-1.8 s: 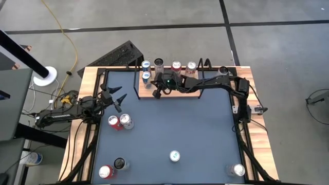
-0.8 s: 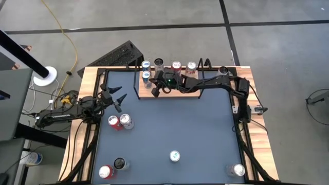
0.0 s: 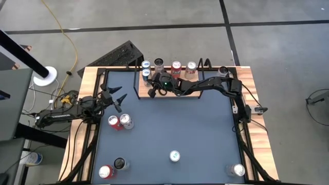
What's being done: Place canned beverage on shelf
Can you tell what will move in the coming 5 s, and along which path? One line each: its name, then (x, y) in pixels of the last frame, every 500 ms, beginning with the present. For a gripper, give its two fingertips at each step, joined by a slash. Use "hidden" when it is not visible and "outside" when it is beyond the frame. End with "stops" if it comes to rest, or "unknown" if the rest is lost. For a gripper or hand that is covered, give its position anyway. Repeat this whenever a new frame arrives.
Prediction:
robot's right gripper: (147, 80)/(147, 80) (146, 85)/(146, 85) (164, 103)/(164, 103) (189, 146)/(189, 146) (208, 110)/(208, 110) (228, 71)/(228, 71) (201, 74)/(201, 74) (167, 114)/(167, 114) (139, 143)/(139, 143) (128, 167)/(122, 157) (124, 172)/(117, 157)

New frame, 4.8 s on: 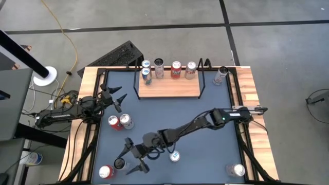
silver can with black top: (122, 164) (122, 164) (122, 164) (122, 164) (122, 164) (119, 155) (120, 143) (139, 120) (158, 98) (159, 84) (158, 79)
robot's right gripper: (126, 173)/(118, 158) (123, 170)/(117, 155) (124, 172)/(118, 157) (122, 173)/(117, 157) (121, 170)/(117, 156) (119, 164)/(117, 156) (115, 141)/(113, 133) (137, 98)/(135, 89) (164, 90)/(164, 83) (158, 82)/(159, 76) (155, 78)/(158, 73)

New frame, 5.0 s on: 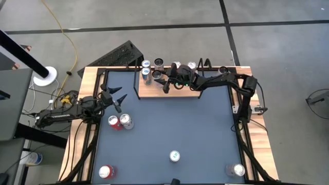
robot's right gripper: (155, 78)/(158, 73) (155, 79)/(159, 72) (157, 76)/(161, 67) (158, 88)/(161, 76) (158, 97)/(159, 84) (157, 96)/(159, 84) (157, 96)/(159, 84) (157, 99)/(158, 87) (159, 98)/(159, 98) (161, 87)/(161, 87) (161, 83)/(161, 83)

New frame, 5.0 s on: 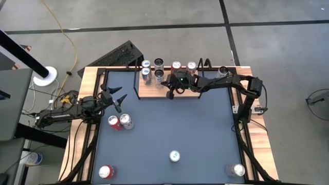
robot's right gripper: (161, 83)/(161, 83) (161, 80)/(161, 80) (157, 82)/(157, 82) (154, 79)/(154, 79) (154, 90)/(154, 90) (176, 108)/(176, 108) (183, 117)/(183, 117) (174, 155)/(173, 154) (166, 154)/(163, 145) (150, 133)/(148, 122) (149, 132)/(147, 121)

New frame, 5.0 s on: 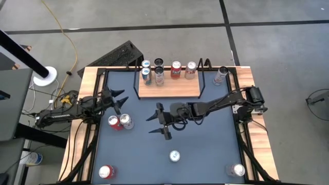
red soda can: (116, 123) (116, 123) (116, 123) (116, 123) (116, 123) (116, 123) (116, 123) (116, 121) (117, 105) (147, 105) (158, 116)
robot's left gripper: (125, 90)/(128, 97) (120, 89)/(123, 96) (116, 107)/(116, 115) (113, 112)/(114, 120) (113, 111)/(114, 119) (114, 112)/(115, 122) (114, 117)/(115, 127) (114, 115)/(115, 124) (114, 97)/(115, 107) (149, 98)/(146, 108) (159, 109)/(156, 118)
robot's right gripper: (149, 132)/(147, 121) (148, 127)/(146, 117) (148, 127)/(146, 117) (149, 127)/(147, 117) (149, 127)/(147, 117) (149, 127)/(147, 116) (149, 126)/(147, 116) (149, 127)/(148, 116) (163, 126)/(161, 115) (178, 117)/(178, 107) (181, 120)/(182, 110)

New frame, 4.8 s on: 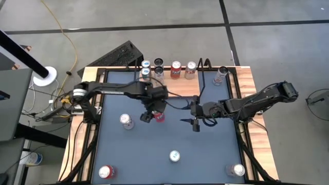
red soda can: (159, 115) (156, 117) (154, 116) (153, 116) (153, 116) (153, 116) (153, 116) (154, 117) (159, 119) (165, 122) (162, 123)
robot's left gripper: (159, 107)/(155, 116) (158, 110)/(154, 120) (161, 109)/(156, 120) (147, 100)/(146, 112) (145, 102)/(152, 112) (149, 102)/(156, 111) (151, 105)/(160, 113) (151, 109)/(159, 117) (154, 111)/(159, 119) (169, 116)/(166, 126) (165, 118)/(161, 128)
robot's right gripper: (181, 119)/(181, 110) (180, 119)/(180, 110) (179, 119)/(180, 109) (179, 119)/(180, 109) (179, 119)/(179, 109) (179, 120)/(179, 109) (182, 126)/(181, 116) (184, 128)/(182, 118) (184, 128)/(182, 118) (187, 127)/(186, 117) (186, 125)/(185, 115)

